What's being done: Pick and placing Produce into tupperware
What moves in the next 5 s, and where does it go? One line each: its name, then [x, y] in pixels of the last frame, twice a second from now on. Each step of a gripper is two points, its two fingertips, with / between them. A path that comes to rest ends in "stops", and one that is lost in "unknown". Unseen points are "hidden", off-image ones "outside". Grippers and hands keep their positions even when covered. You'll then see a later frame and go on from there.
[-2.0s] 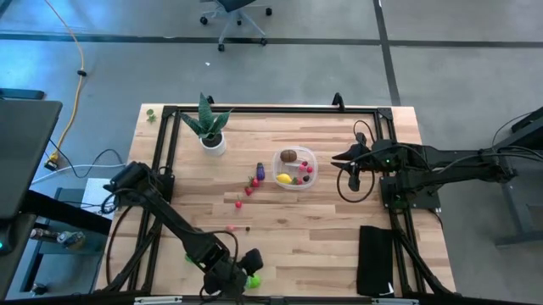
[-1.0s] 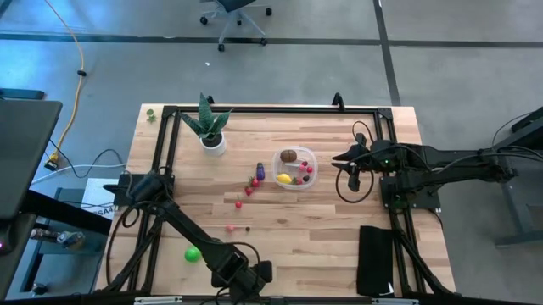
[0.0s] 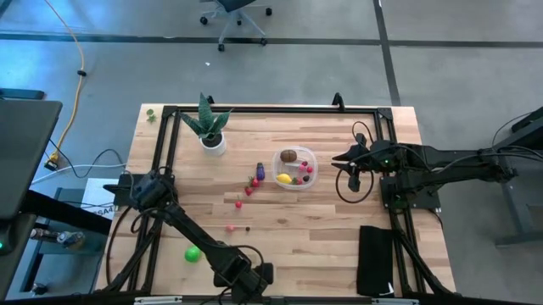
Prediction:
robot's left gripper: [258, 281]/[242, 282] [260, 279]/[243, 282] [259, 278]/[245, 282] [264, 276]/[250, 280] [279, 253]/[266, 259] [294, 198]/[282, 205] [298, 154]/[290, 165] [291, 159]/[284, 168] [287, 159]/[280, 169] stops

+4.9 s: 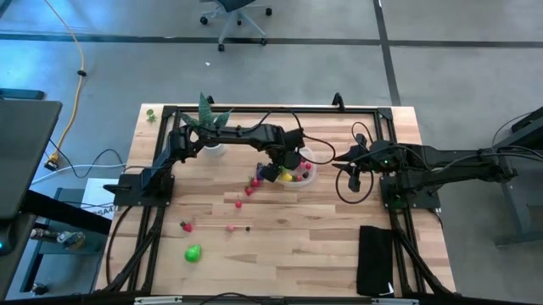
robot's left gripper: [287, 160]/[280, 171] [285, 158]/[277, 172] [274, 160]/[268, 172] [273, 171]/[266, 180] [261, 170]/[255, 178] [257, 163]/[249, 168] [259, 168]/[251, 170] [263, 164]/[253, 167] [264, 167]/[251, 170] [263, 167]/[250, 170] [258, 169]/[245, 172]

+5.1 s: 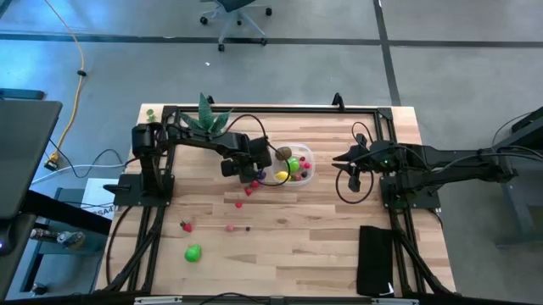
purple eggplant: [260, 172] [261, 172] [263, 174] hidden hidden hidden hidden hidden hidden hidden [283, 158]
robot's left gripper: [257, 170]/[244, 173] [261, 164]/[250, 172] [261, 167]/[251, 177] [266, 168]/[258, 179] [268, 171]/[260, 182] [268, 173]/[262, 183] [268, 176]/[263, 184] [267, 177]/[262, 183] [266, 174]/[262, 180] [284, 158]/[280, 166] [291, 161]/[286, 168]

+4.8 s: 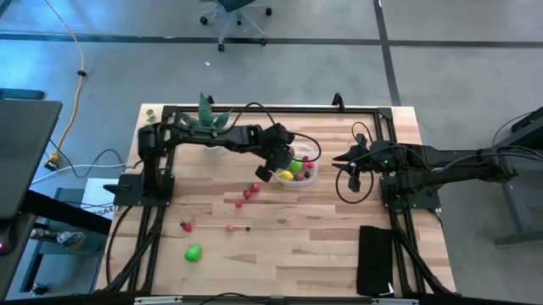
robot's left gripper: [290, 159]/[285, 166] [290, 163]/[285, 170] [290, 164]/[285, 171] [289, 162]/[282, 171] [258, 176]/[252, 182] [259, 181]/[254, 188] [259, 183]/[256, 190] [258, 183]/[253, 193] stops

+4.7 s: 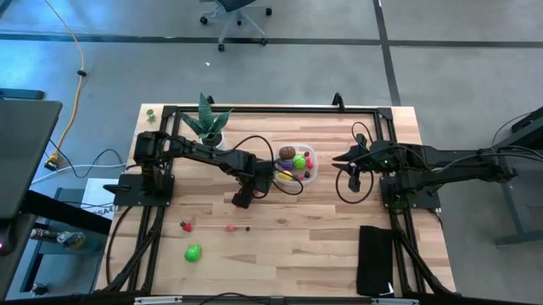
robot's left gripper: [255, 185]/[251, 195] [255, 184]/[251, 194] [256, 185]/[252, 193] [256, 185]/[253, 192] [268, 172]/[264, 179] [285, 159]/[281, 166] [288, 164]/[284, 170] [289, 164]/[284, 171] [281, 158]/[275, 167] [250, 179]/[245, 187] [244, 189]/[236, 192]

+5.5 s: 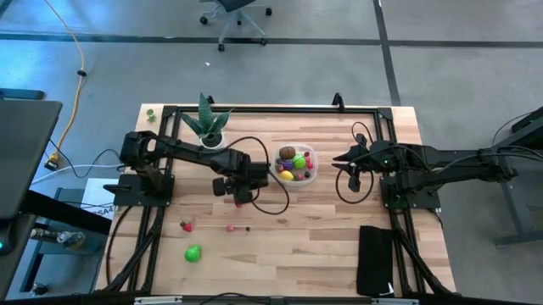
robot's left gripper: [248, 189]/[239, 191] [249, 195]/[236, 197] [246, 196]/[235, 197] [246, 196]/[235, 197] [245, 196]/[234, 197] [242, 197]/[234, 197] [251, 192]/[243, 194] [285, 163]/[278, 166] [292, 158]/[286, 162] [286, 161]/[280, 165] [289, 158]/[279, 164]

